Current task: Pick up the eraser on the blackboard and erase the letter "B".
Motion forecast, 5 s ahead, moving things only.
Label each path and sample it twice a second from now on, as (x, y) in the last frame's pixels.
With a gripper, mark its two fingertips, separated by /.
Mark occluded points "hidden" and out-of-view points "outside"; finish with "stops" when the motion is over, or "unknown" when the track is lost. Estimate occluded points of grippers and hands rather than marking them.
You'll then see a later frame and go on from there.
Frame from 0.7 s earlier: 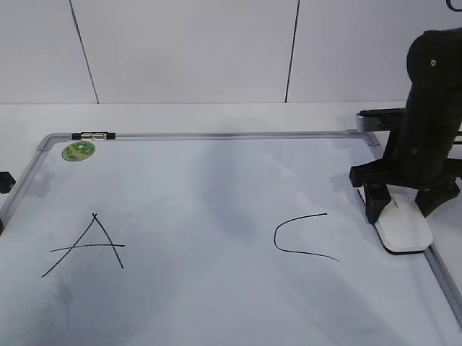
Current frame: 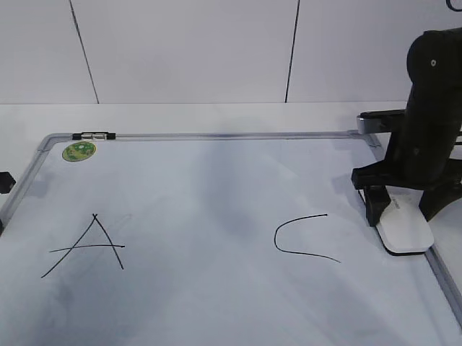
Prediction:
right gripper: (373, 226)/(427, 220) (376, 220)/(430, 214) (361, 190)/(412, 187) (362, 166)/(413, 164) (368, 151)/(420, 149) (370, 146)/(423, 144) (380, 133)/(435, 131) (424, 101)/(458, 99) outside outside outside

